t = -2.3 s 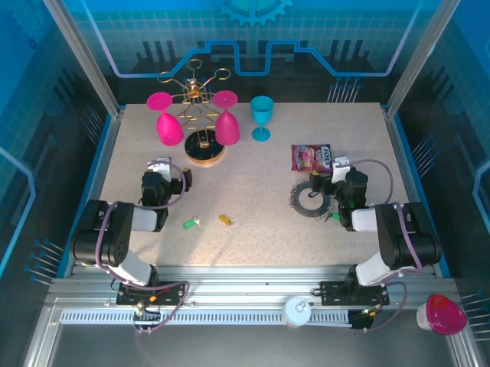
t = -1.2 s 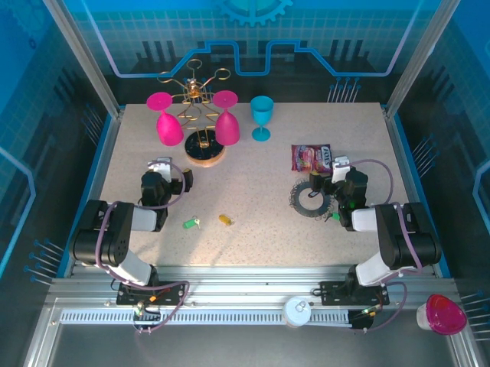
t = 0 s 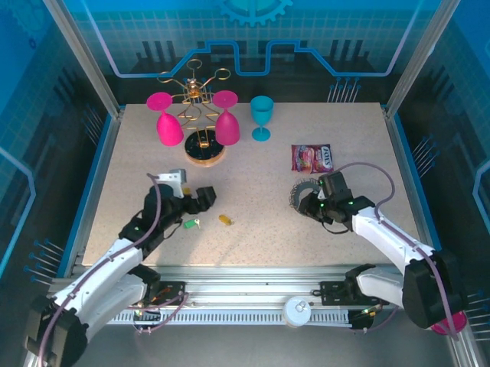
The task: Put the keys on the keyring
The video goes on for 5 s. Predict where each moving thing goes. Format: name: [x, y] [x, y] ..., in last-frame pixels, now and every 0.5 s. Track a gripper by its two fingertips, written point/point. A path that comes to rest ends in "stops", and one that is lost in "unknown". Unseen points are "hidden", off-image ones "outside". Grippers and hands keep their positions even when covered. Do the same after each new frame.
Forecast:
metal keyring disc with tagged keys: [311, 199] [311, 199] [311, 199] [311, 199] [306, 201] [301, 214] [302, 216] [303, 218] [302, 218] [296, 217] [291, 216]
robot's left gripper: [189, 190]/[212, 188] [210, 203]/[234, 202] [208, 199]/[232, 197] [207, 200]/[231, 198] [206, 200]/[230, 198] [206, 200]/[230, 198] [204, 199]/[228, 197] [195, 203]/[219, 198] [194, 203]/[218, 198] [194, 203]/[218, 199] [197, 199]/[223, 199]
robot's right gripper: [302, 207]/[307, 210] [298, 209]/[303, 213] [293, 205]/[298, 209] [293, 205]/[296, 208] [294, 211]/[294, 212] [291, 232]/[296, 233] [283, 209]/[289, 206] [279, 213]/[283, 209] [278, 211]/[283, 207] [282, 208]/[282, 208] [277, 201]/[278, 201]

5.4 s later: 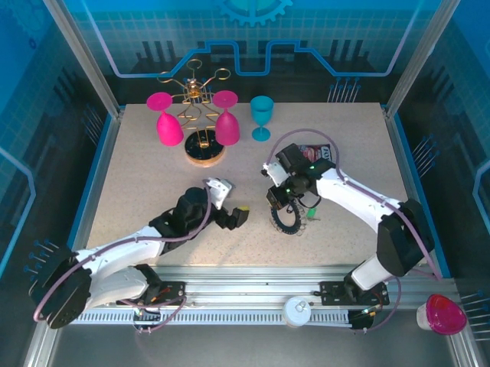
metal keyring disc with tagged keys: [286, 215] [283, 215] [279, 216] [276, 216] [277, 217] [275, 217] [264, 218] [258, 218] [257, 218] [254, 215] [259, 215]
robot's left gripper: [228, 192]/[247, 207] [253, 198]/[258, 207] [258, 209]/[261, 216] [262, 209]/[263, 215] [263, 211]/[264, 212] [263, 211]/[263, 211] [262, 208]/[262, 209] [256, 206]/[256, 206] [258, 205]/[258, 205] stops
robot's right gripper: [271, 201]/[271, 201] [267, 205]/[267, 205] [265, 205]/[265, 205] [264, 205]/[265, 205] [264, 205]/[265, 205] [273, 191]/[281, 186] [273, 208]/[278, 199] [265, 210]/[266, 201] [260, 209]/[261, 202] stops

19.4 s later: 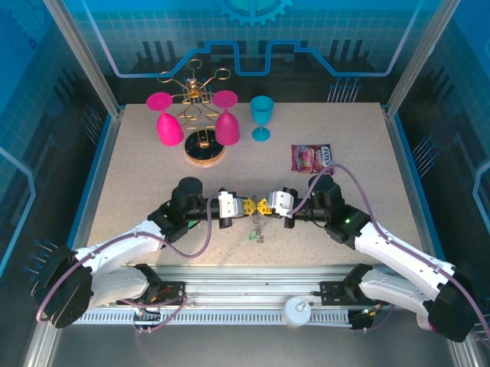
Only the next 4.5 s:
metal keyring disc with tagged keys: [257, 219] [253, 216] [252, 219] [252, 219] [252, 219] [254, 219] [254, 219] [253, 219] [248, 210] [241, 198]
robot's left gripper: [256, 207]/[256, 207] [252, 205]/[252, 205] [250, 207]/[250, 207] [250, 208]/[250, 208] [250, 202]/[251, 209] [251, 206]/[252, 213] [251, 205]/[252, 209] [253, 207]/[253, 207] [248, 199]/[249, 200] [229, 175]/[229, 175]
robot's right gripper: [259, 207]/[259, 206] [265, 208]/[267, 200] [258, 208]/[259, 201] [253, 209]/[253, 207] [255, 206]/[255, 205] [255, 206]/[255, 206] [256, 207]/[256, 207] [256, 207]/[256, 206] [263, 202]/[269, 185] [262, 205]/[268, 196]

